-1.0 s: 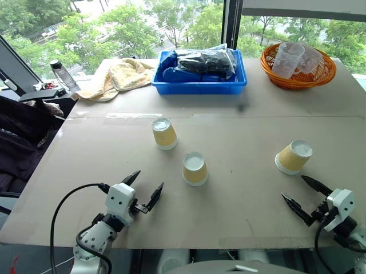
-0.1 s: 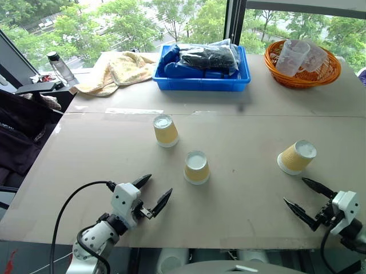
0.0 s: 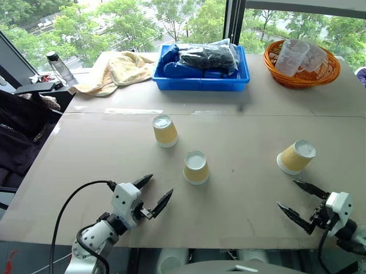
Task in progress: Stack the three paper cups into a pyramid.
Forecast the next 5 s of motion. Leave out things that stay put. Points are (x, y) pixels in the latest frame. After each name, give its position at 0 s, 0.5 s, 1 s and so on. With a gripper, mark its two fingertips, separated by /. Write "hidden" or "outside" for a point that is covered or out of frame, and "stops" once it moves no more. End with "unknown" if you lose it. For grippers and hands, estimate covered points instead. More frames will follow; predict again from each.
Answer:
yellow paper cup: (196, 167) (196, 167) (196, 167) (201, 167) (223, 169) (232, 167) (233, 167) (233, 167) (233, 167) (231, 166) (229, 167)
yellow paper cup: (294, 156) (294, 156) (294, 156) (294, 156) (294, 156) (294, 156) (294, 156) (294, 155) (281, 160) (259, 170) (257, 171)
left gripper: (153, 174)/(173, 188) (150, 167)/(160, 193) (139, 162)/(144, 194) (142, 154)/(145, 187) (165, 151)/(162, 186) (182, 143)/(176, 177) (190, 139)/(183, 172) (188, 132)/(185, 161) (186, 130)/(187, 156) (186, 133)/(185, 162) (174, 124)/(179, 148)
right gripper: (292, 180)/(277, 201) (226, 157)/(215, 184) (196, 146)/(186, 171) (201, 151)/(194, 172) (227, 151)/(215, 176) (289, 129)/(262, 150) (310, 139)/(282, 150) (306, 140)/(285, 147) (291, 146)/(273, 154) (265, 154)/(249, 170) (266, 148)/(249, 171)

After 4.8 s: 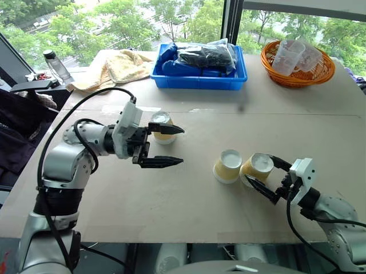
yellow paper cup: (164, 129) (165, 128) (166, 126) (166, 125) (167, 125) (178, 127) (219, 139) (246, 147) (249, 148) (252, 150) (253, 150)
left gripper: (185, 131)/(184, 160) (158, 113)/(173, 129) (153, 108)/(174, 118) (159, 109)/(178, 118) (162, 109)/(178, 116) (175, 111)/(188, 119) (226, 121)/(231, 138) (258, 124)/(259, 147) (250, 100)/(255, 127) (242, 77)/(252, 107) (208, 83)/(220, 106)
right gripper: (262, 154)/(244, 174) (271, 139)/(256, 166) (273, 134)/(260, 164) (273, 134)/(259, 164) (274, 134)/(259, 163) (276, 136)/(261, 165) (287, 147)/(270, 174) (294, 155)/(275, 180) (294, 157)/(277, 181) (295, 159)/(278, 182) (298, 166)/(282, 187)

